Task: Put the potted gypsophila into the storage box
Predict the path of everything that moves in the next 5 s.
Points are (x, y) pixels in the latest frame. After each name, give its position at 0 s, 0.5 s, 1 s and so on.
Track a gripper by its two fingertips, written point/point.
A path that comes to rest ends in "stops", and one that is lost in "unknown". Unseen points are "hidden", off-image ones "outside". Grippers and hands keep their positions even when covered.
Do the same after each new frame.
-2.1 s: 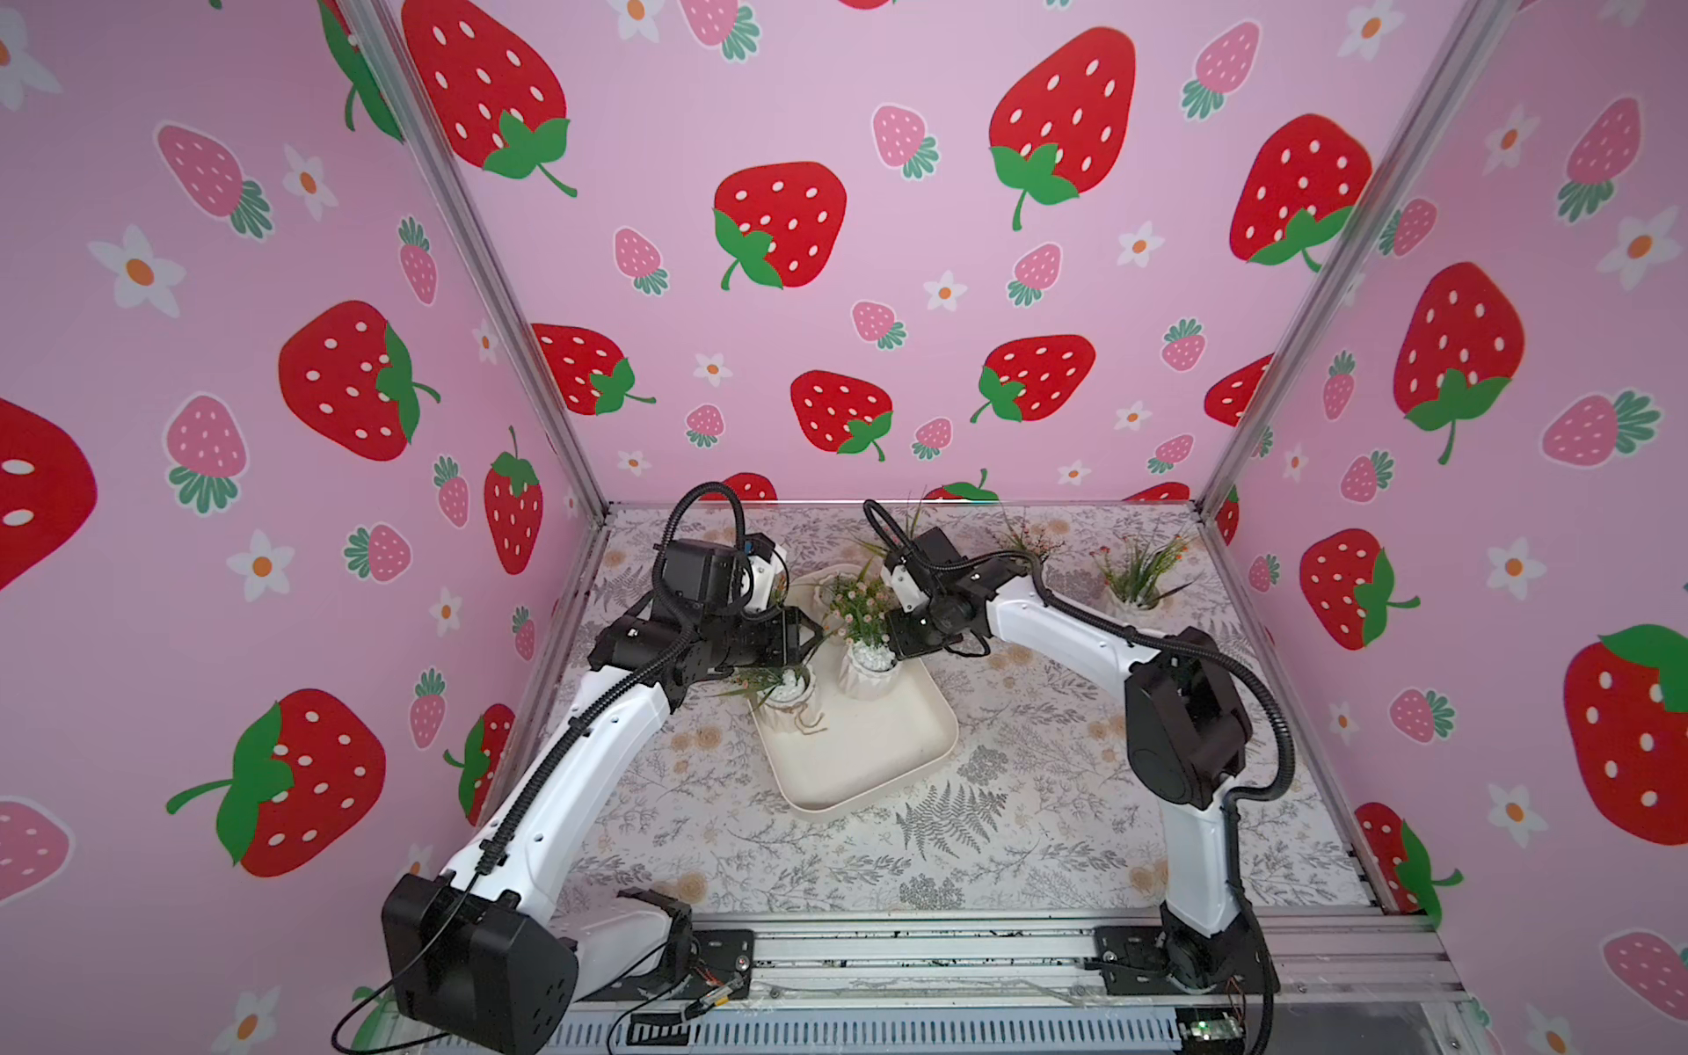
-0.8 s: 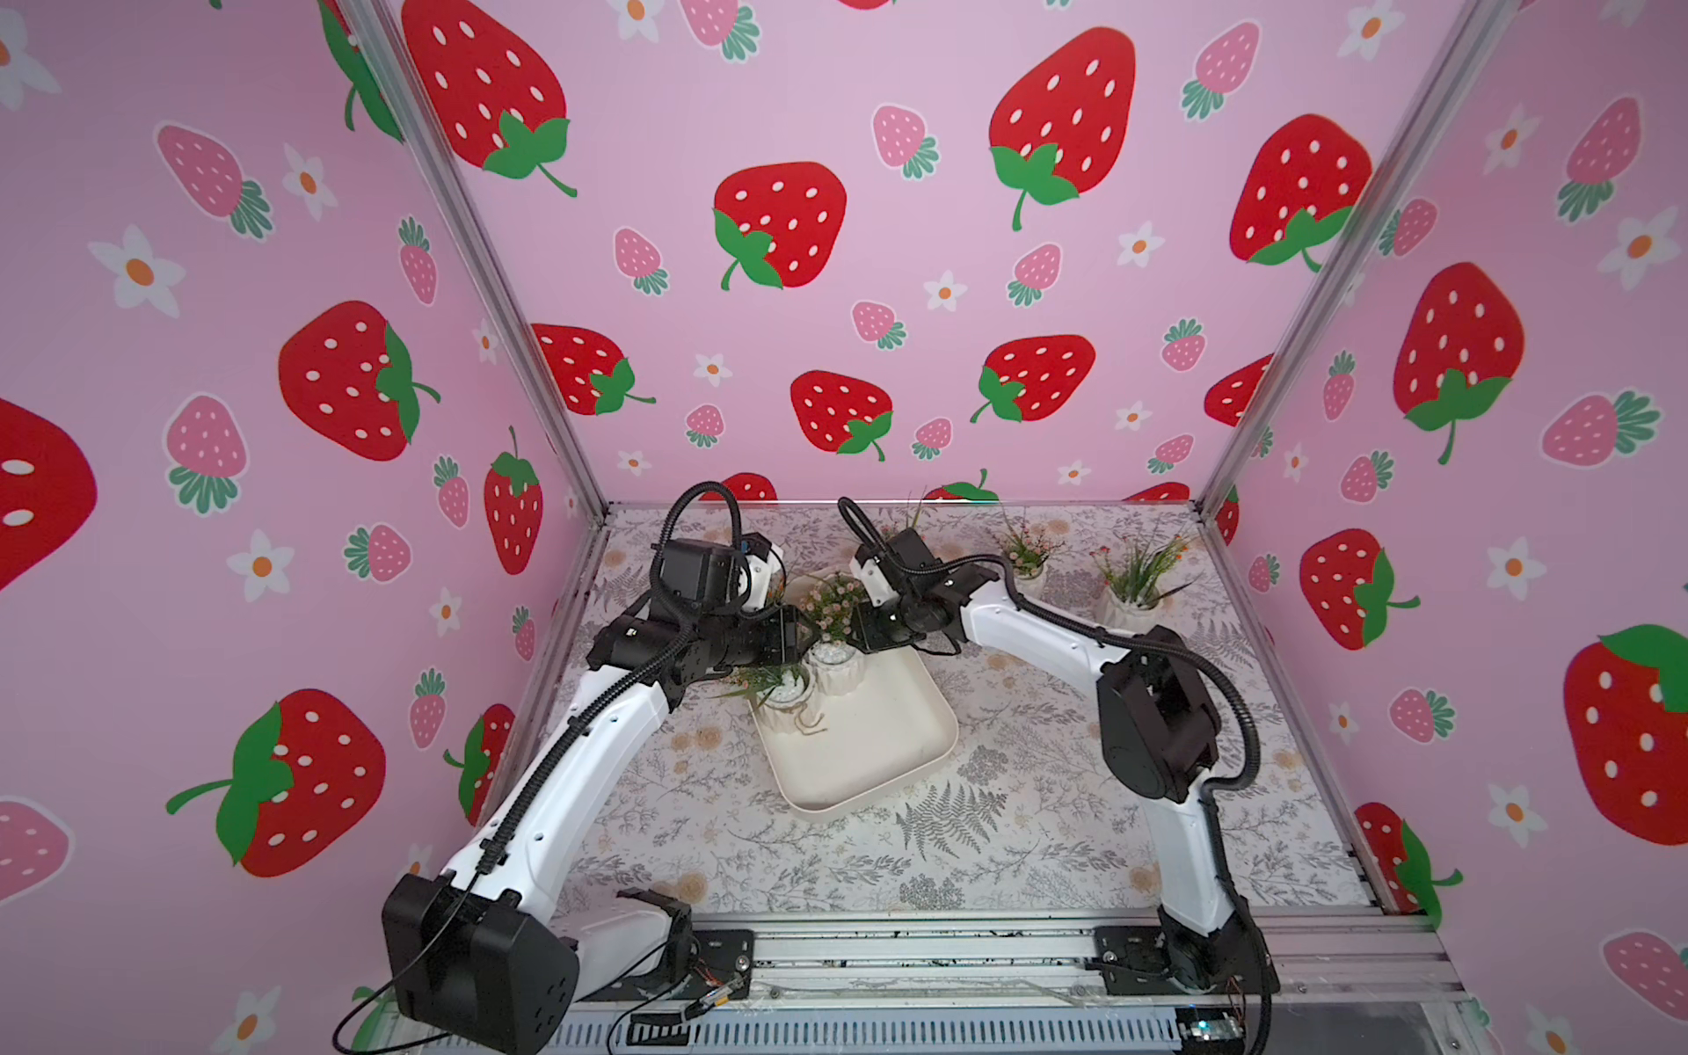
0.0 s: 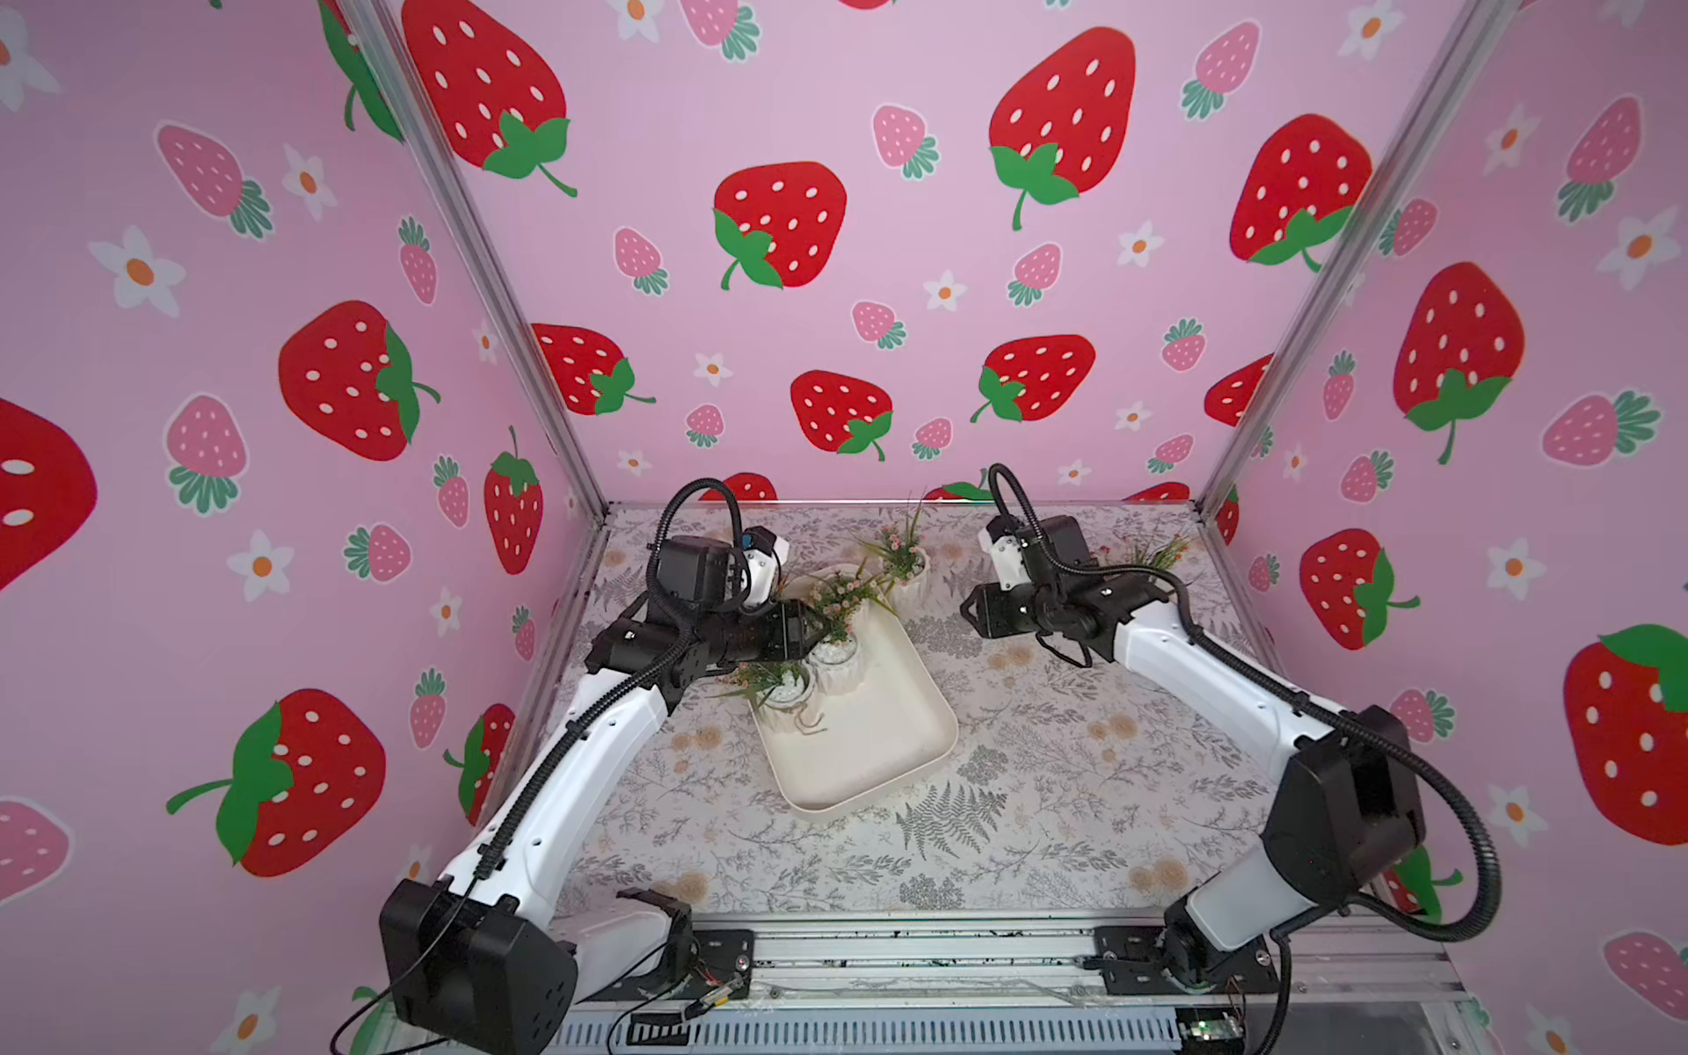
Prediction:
potted plant with pink flowers and long leaves: (902, 562) (902, 562) (902, 562) (902, 562) (902, 562) (909, 571) (924, 577) (941, 587) (953, 613) (946, 643) (925, 656)
robot's right gripper: (960, 611)/(981, 608) (942, 569)/(964, 569) (924, 553)/(944, 554) (921, 558)/(934, 559) (923, 558)/(929, 558) (926, 559)/(931, 559) (945, 566)/(951, 566) (968, 562)/(974, 562) (982, 594)/(988, 594) (948, 639)/(952, 637) (920, 674)/(924, 672)

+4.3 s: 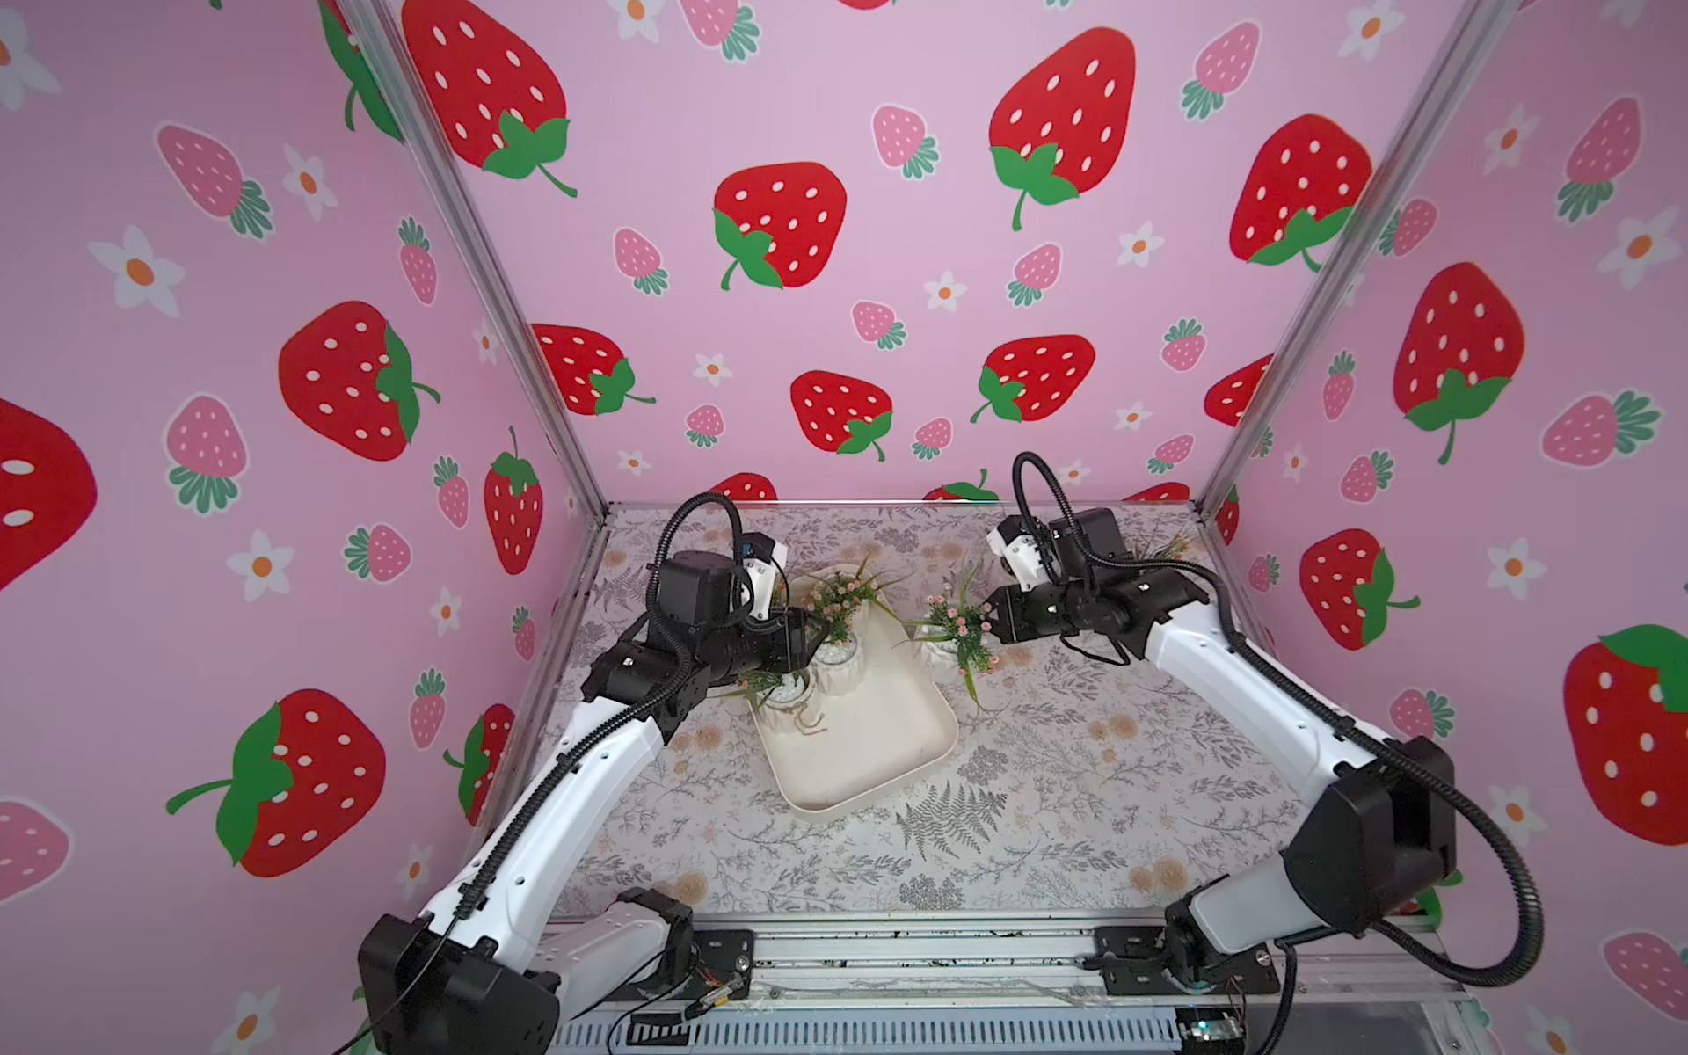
potted plant with pink flowers and long leaves: (955, 638) (934, 651) (913, 663) (891, 675) stops
robot's right gripper: (971, 618)/(976, 617) (924, 666)/(928, 664) (908, 662)/(912, 660) (903, 650)/(908, 648) (904, 650)/(908, 648) (899, 645)/(912, 640) (951, 609)/(971, 604) (1054, 598)/(1081, 603) (1057, 589)/(1078, 595) (1048, 571)/(1067, 576) (1042, 559)/(1055, 562)

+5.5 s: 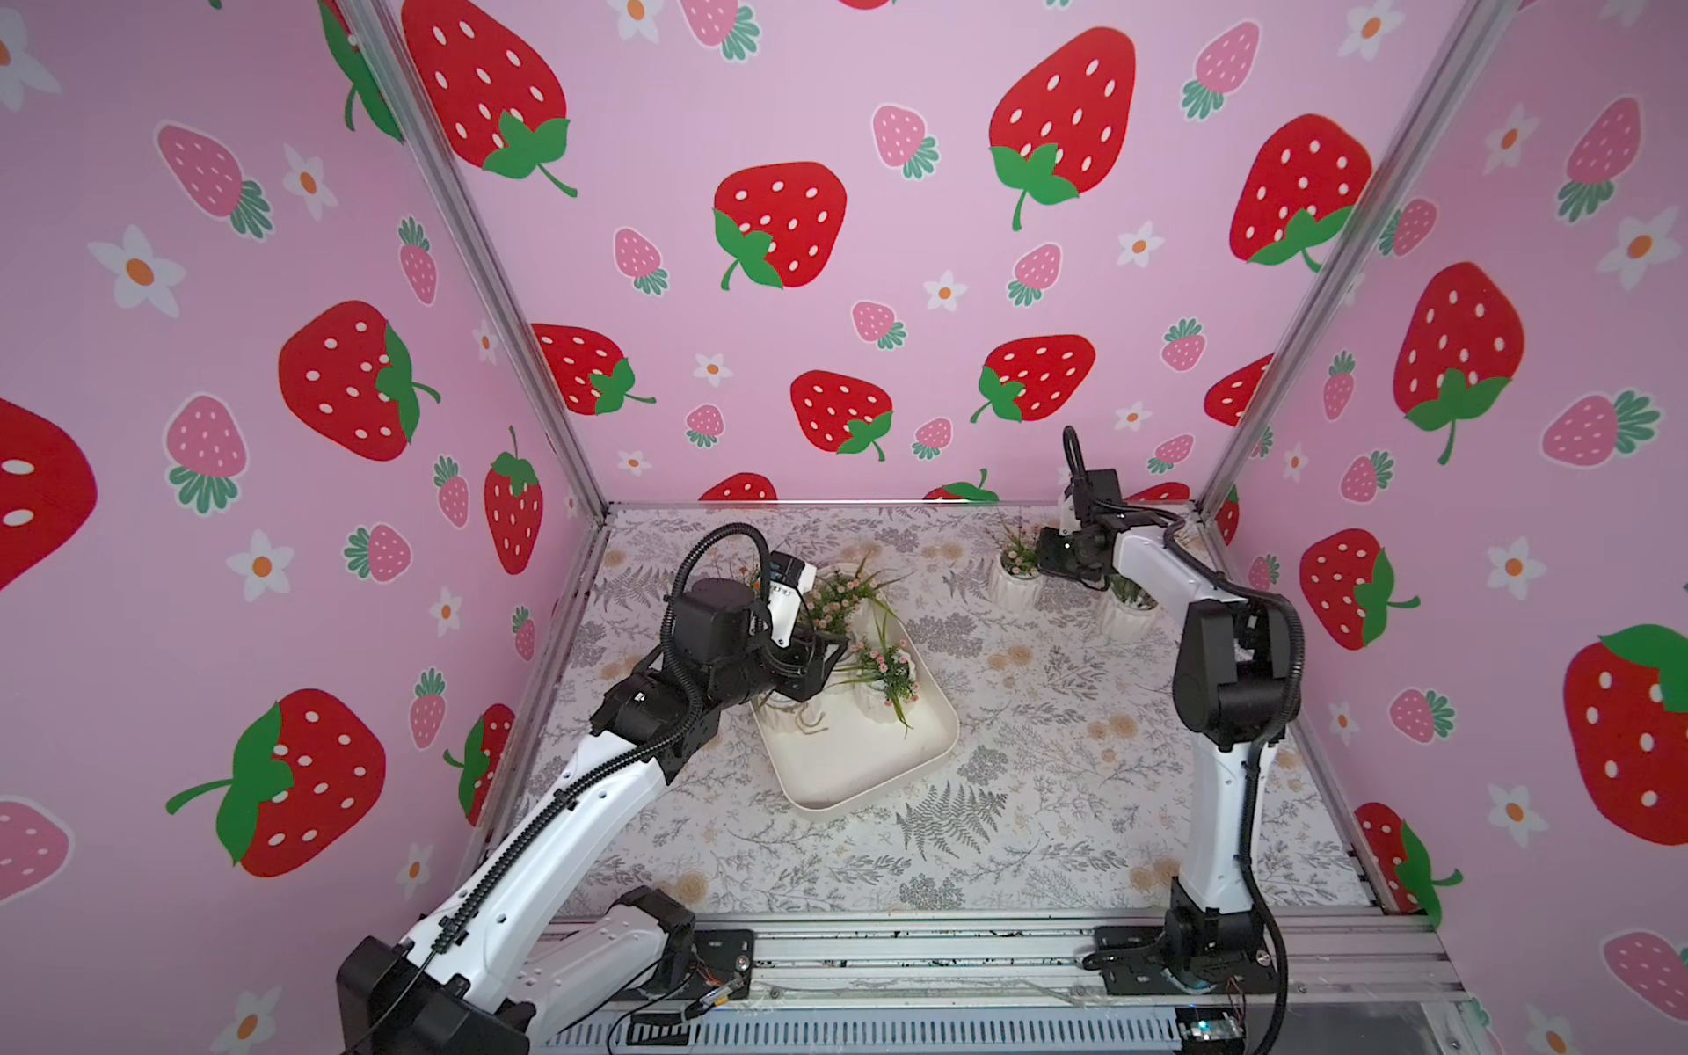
small potted plant with pink flowers: (1021, 564) (1021, 565) (1022, 571) (1023, 587) (1004, 606) (960, 652) (904, 708) (860, 716) (824, 724) (815, 731) (807, 736)
robot's left gripper: (817, 633)/(846, 644) (816, 635)/(846, 646) (816, 637)/(845, 648) (813, 638)/(843, 649) (812, 638)/(842, 648) (775, 667)/(808, 674) (755, 714)/(789, 720) (740, 725)/(776, 729) (726, 720)/(763, 722) stops
robot's right gripper: (1041, 562)/(1050, 564) (1043, 562)/(1048, 564) (1045, 566)/(1050, 567) (1051, 580)/(1055, 581) (1026, 594)/(1031, 594) (992, 621)/(997, 620) (913, 685)/(917, 682) (852, 707)/(856, 704) (839, 702)/(843, 700) (830, 716)/(834, 714) (821, 720)/(826, 718)

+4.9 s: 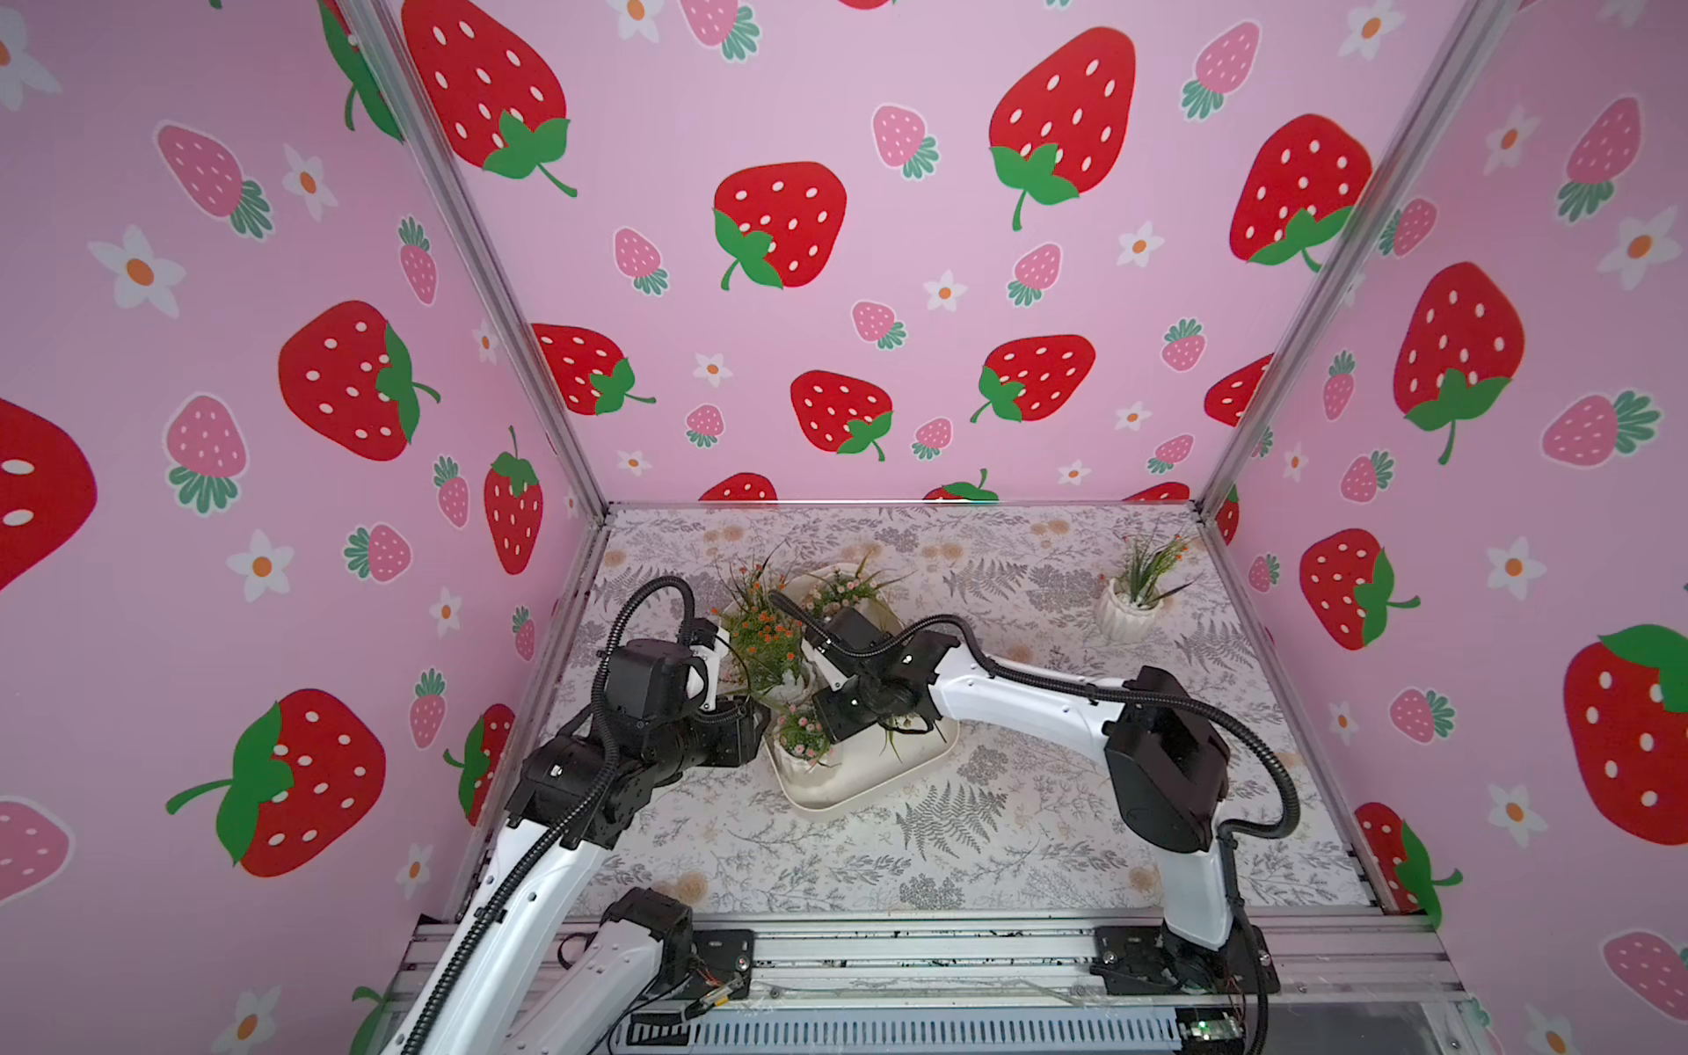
robot's left gripper: (733, 716)/(768, 715) (731, 713)/(765, 711) (734, 714)/(767, 711) (734, 713)/(767, 711) (735, 710)/(767, 707) (750, 687)/(780, 682) (820, 679)/(849, 680) (892, 658)/(920, 670) (906, 642)/(934, 656) stops
robot's right gripper: (822, 720)/(826, 718) (818, 718)/(823, 716) (814, 716)/(823, 711) (813, 710)/(826, 703) (835, 682)/(853, 672) (926, 644)/(947, 635) (1028, 621)/(1053, 619) (1135, 620)/(1161, 630) (1176, 632)/(1195, 645) (1165, 617)/(1180, 628) (1159, 605)/(1174, 616)

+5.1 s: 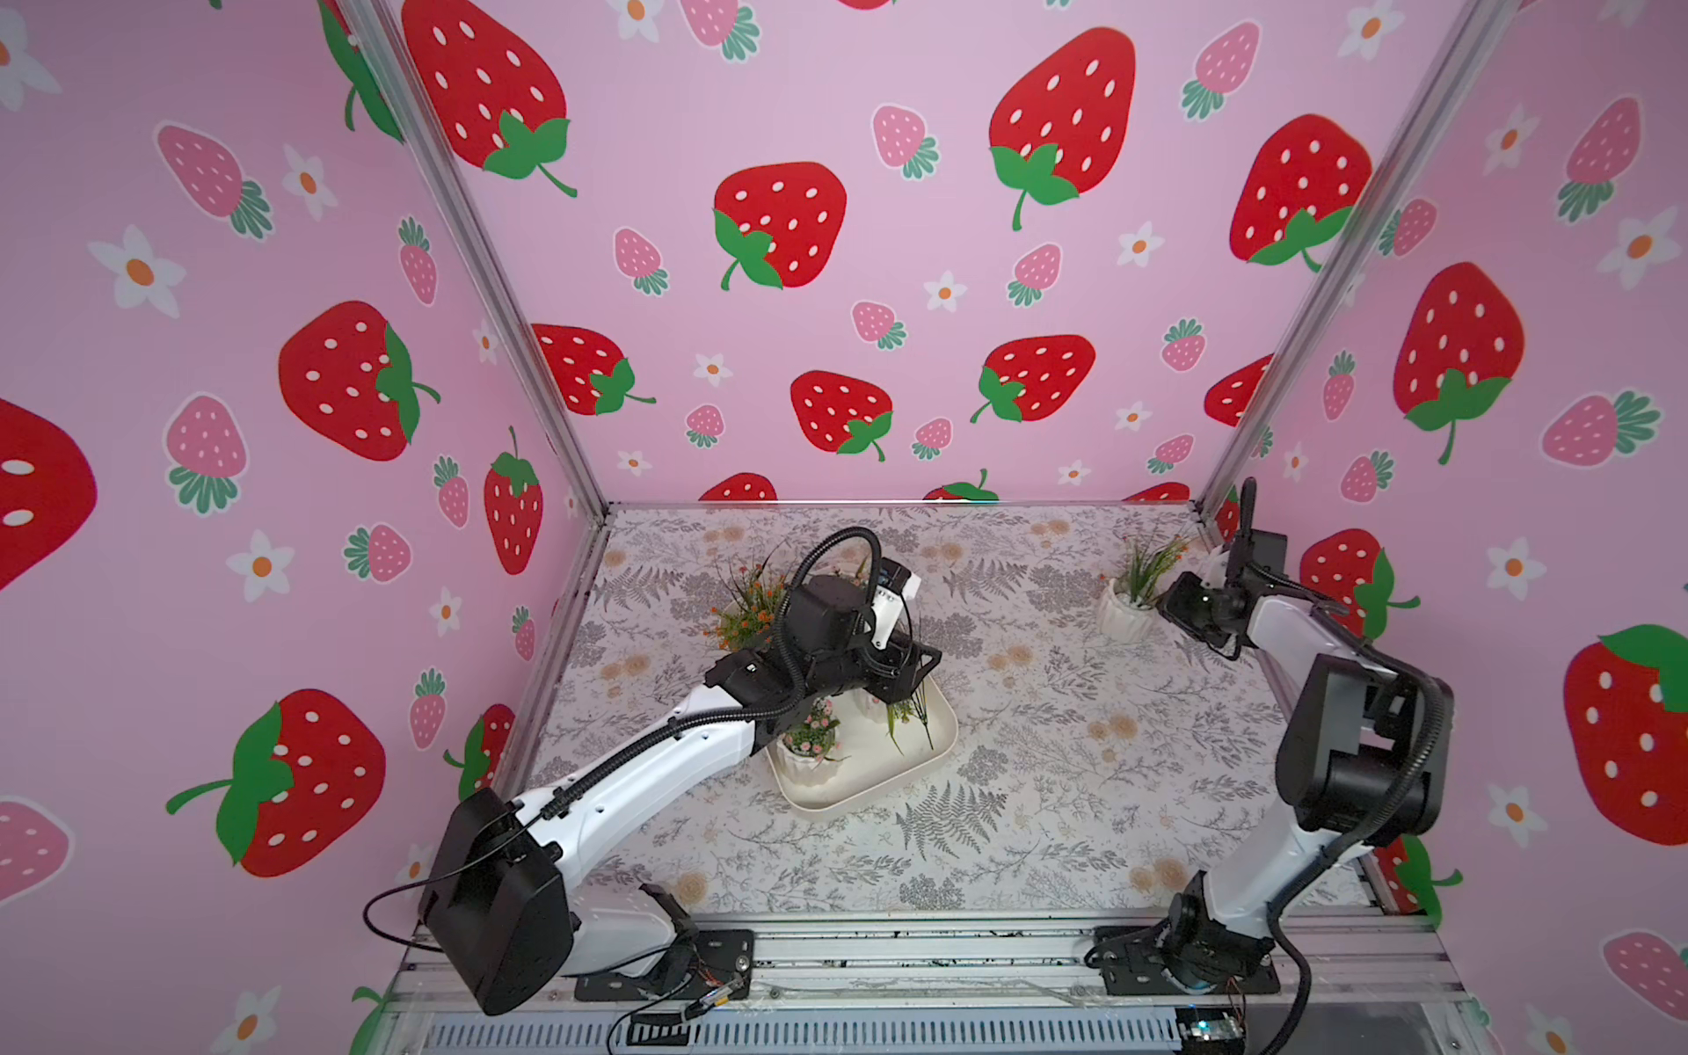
potted plant with red flowers: (1134, 591) (1131, 593) (1131, 596) (1131, 599) (1131, 601) (1131, 601) (1131, 604) (1129, 607) (1129, 610) (1118, 615) (1089, 630)
robot's left gripper: (912, 642)/(940, 657) (912, 644)/(940, 659) (911, 644)/(938, 658) (902, 645)/(931, 657) (901, 642)/(929, 654) (902, 644)/(930, 656) (901, 644)/(929, 657) (899, 643)/(927, 657) (888, 638)/(917, 652) (866, 657)/(895, 669) (838, 670)/(869, 682)
robot's right gripper: (1159, 603)/(1174, 614) (1156, 602)/(1167, 611) (1159, 604)/(1162, 606) (1164, 603)/(1165, 604) (1152, 618)/(1164, 625) (1149, 616)/(1161, 623) (1149, 617)/(1162, 625) (1153, 617)/(1158, 620) (1150, 625)/(1155, 628) (1144, 624)/(1149, 627) (1113, 635)/(1117, 636)

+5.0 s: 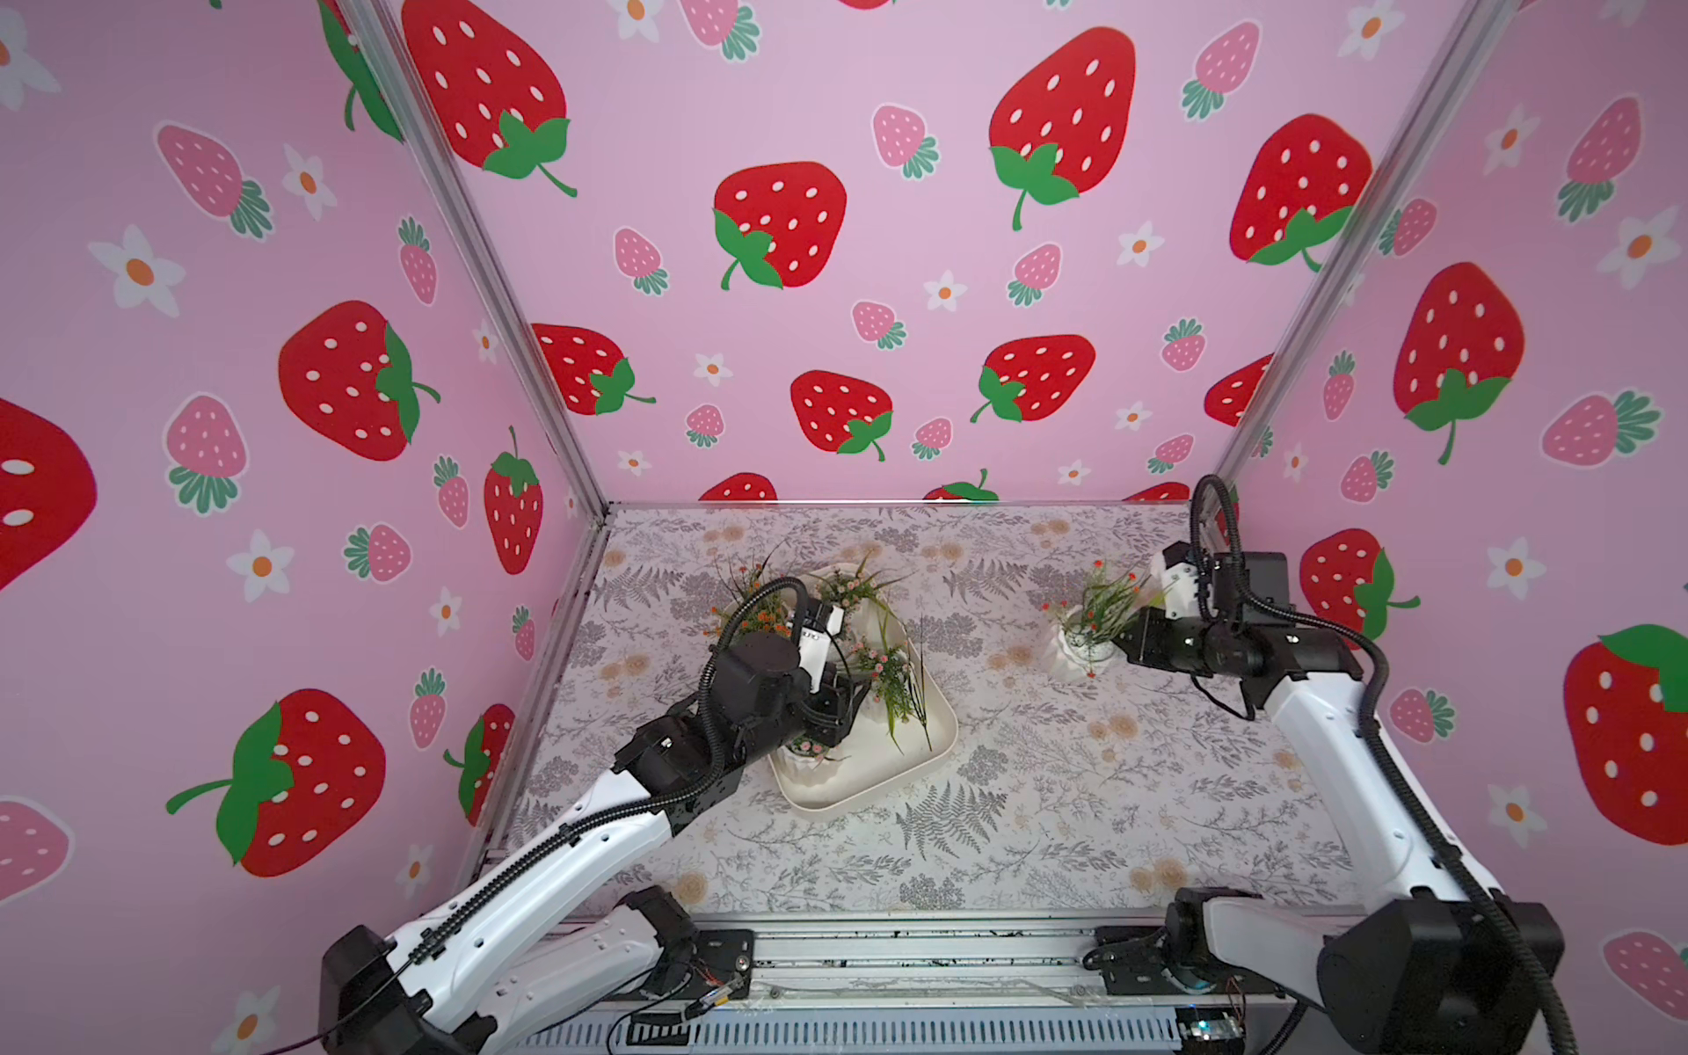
potted plant with red flowers: (1089, 630) (1055, 654) (971, 725) (897, 715) (876, 720) stops
robot's left gripper: (838, 670)/(869, 682) (813, 679)/(845, 688) (799, 693)/(831, 699) (786, 699)/(819, 704) (784, 699)/(818, 703) (786, 700)/(820, 704) (786, 700)/(820, 704) (787, 700)/(820, 704) (773, 695)/(807, 698) (750, 660)/(788, 660) (632, 658)/(687, 638)
robot's right gripper: (1113, 635)/(1117, 636) (1070, 654)/(1074, 653) (985, 707)/(988, 704) (913, 704)/(916, 701) (889, 707)/(892, 704) (890, 711)/(893, 708) (886, 707)/(890, 704) (881, 714)/(890, 706) (902, 692)/(919, 677) (1015, 628)/(1047, 620) (1113, 623)/(1175, 627)

